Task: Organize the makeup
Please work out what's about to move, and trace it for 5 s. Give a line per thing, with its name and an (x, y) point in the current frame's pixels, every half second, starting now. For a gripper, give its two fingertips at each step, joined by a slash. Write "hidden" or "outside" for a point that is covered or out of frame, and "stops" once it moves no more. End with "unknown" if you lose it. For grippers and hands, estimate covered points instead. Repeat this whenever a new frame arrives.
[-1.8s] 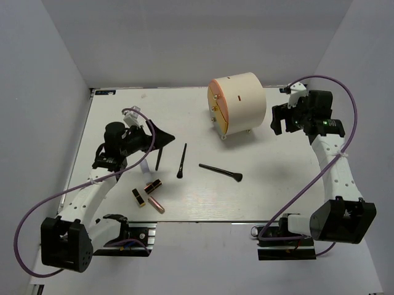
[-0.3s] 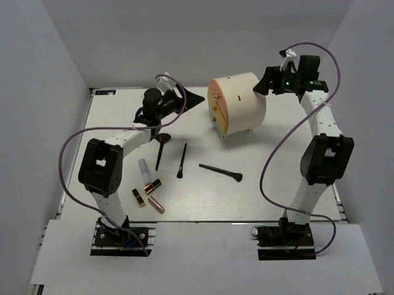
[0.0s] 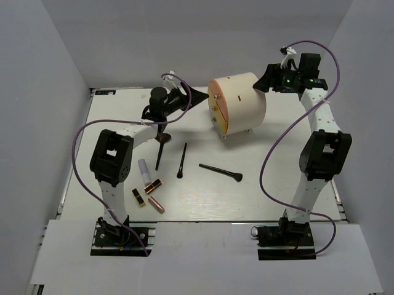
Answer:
orange drawer: (225, 98) (225, 98) (226, 98) (222, 98) (219, 99) (215, 100) stops
robot's left gripper: (202, 100)/(208, 96) (211, 99)/(217, 95) (215, 99)/(218, 96) (217, 96)/(218, 95) (206, 99)/(207, 97) (199, 101)/(204, 96) (190, 98)/(197, 93) (160, 87)/(161, 87) (128, 121)/(146, 116) (127, 129)/(145, 126) (131, 130)/(138, 128)
robot's right gripper: (254, 86)/(265, 84) (254, 85)/(262, 85) (254, 85)/(262, 84) (254, 85)/(261, 84) (256, 84)/(263, 83) (255, 85)/(267, 83) (259, 87)/(271, 86) (274, 100)/(278, 98) (271, 119)/(278, 116) (270, 122)/(277, 119) (270, 122)/(277, 119)

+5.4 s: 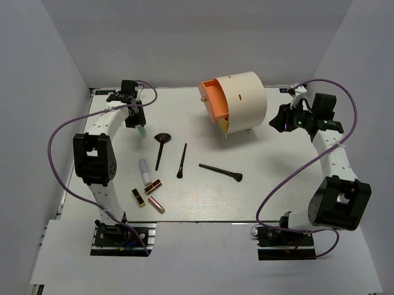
green and white tube: (139, 127) (161, 101) (183, 76) (196, 70) (207, 74) (208, 74) (208, 72) (209, 80) (210, 83) hidden hidden
robot's left gripper: (136, 127)/(142, 125) (160, 85)/(165, 84) (181, 74)/(183, 73) (193, 72)/(194, 72) (202, 74)/(204, 76) (202, 78)/(206, 80) (198, 68)/(203, 70) (206, 84)/(212, 88) (201, 81)/(208, 85) (205, 83)/(211, 86) (206, 83)/(213, 87)

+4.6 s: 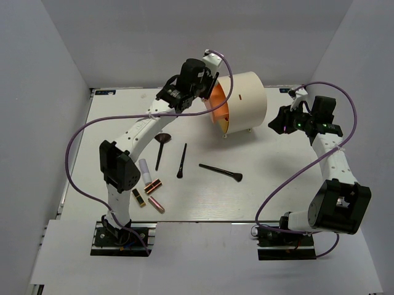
robot's left gripper: (204, 82)/(211, 86) (207, 84)/(214, 88) (209, 89)/(215, 94) (211, 89)/(220, 95) (213, 90)/(222, 96) (215, 91)/(223, 97) (213, 91)/(221, 96) (207, 81)/(222, 88) (164, 120)/(172, 119) (142, 167)/(158, 159) (136, 171)/(152, 159)
robot's right gripper: (269, 124)/(276, 121) (269, 124)/(276, 121) (269, 124)/(276, 121) (269, 124)/(276, 121) (269, 123)/(276, 121) (269, 124)/(276, 122) (269, 125)/(276, 122) (270, 124)/(273, 123) (258, 127)/(258, 127) (231, 110)/(231, 110) (220, 116)/(220, 116)

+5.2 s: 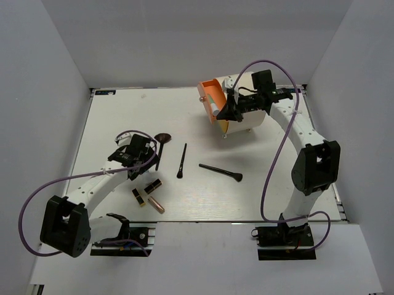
lavender and white tube: (145, 171) (145, 171) (146, 170) (149, 159) (168, 118) (205, 89) (216, 81) (214, 90) (215, 98) stops
robot's left gripper: (138, 172)/(154, 160) (139, 176)/(154, 165) (143, 174)/(154, 166) (142, 162)/(148, 159) (166, 112)/(172, 110) (206, 90)/(212, 88) (212, 80)/(218, 77) (212, 86)/(218, 83) (211, 86)/(221, 81) (209, 75)/(209, 75) (181, 95)/(190, 86)
robot's right gripper: (216, 118)/(216, 118) (214, 113)/(214, 113) (217, 115)/(218, 113) (224, 120)/(224, 117) (239, 108)/(239, 108) (250, 109)/(250, 109) (254, 109)/(254, 109) (255, 108)/(255, 108) (256, 108)/(256, 108) (260, 102)/(264, 99) (265, 82)/(279, 79)

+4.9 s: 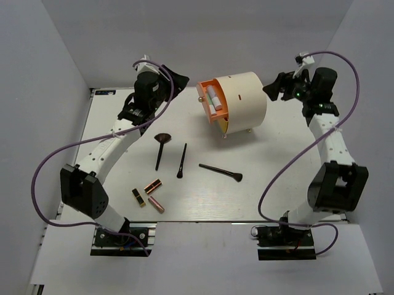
orange drawer: (214, 100) (214, 100) (215, 99) (222, 97) (227, 96) stops
green and white tube: (211, 104) (211, 104) (212, 102) (219, 100) hidden hidden hidden hidden hidden hidden hidden
robot's left gripper: (179, 85)/(188, 78) (185, 102)/(191, 95) (198, 107)/(202, 101) (207, 104)/(210, 98) (216, 103)/(219, 98) (217, 107)/(221, 101) (207, 109)/(211, 101) (209, 104)/(212, 98) (213, 104)/(215, 98) (215, 106)/(217, 101) (216, 108)/(218, 103)
robot's right gripper: (264, 87)/(278, 84) (264, 80)/(274, 80) (261, 83)/(267, 83) (258, 87)/(263, 86) stops

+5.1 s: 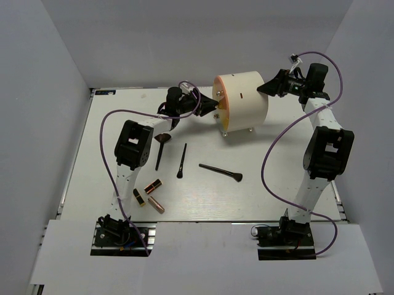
yellow drawer: (228, 104) (227, 105) (224, 105) (216, 107) stops
robot's left gripper: (216, 108)/(218, 103) (217, 107)/(218, 104) (215, 107)/(215, 105) (202, 109)/(203, 107) (199, 114)/(201, 104) (182, 104)/(187, 93) (158, 119)/(162, 116) (145, 140)/(155, 134) (144, 146)/(155, 139) (145, 149)/(155, 142) (145, 154)/(156, 147)
robot's right gripper: (257, 88)/(263, 88) (257, 89)/(263, 88) (257, 89)/(263, 89) (258, 89)/(263, 89) (258, 90)/(266, 90) (272, 97)/(281, 96) (254, 145)/(254, 141) (222, 177)/(223, 164) (216, 172)/(220, 161) (217, 173)/(219, 166) (217, 168)/(217, 168)

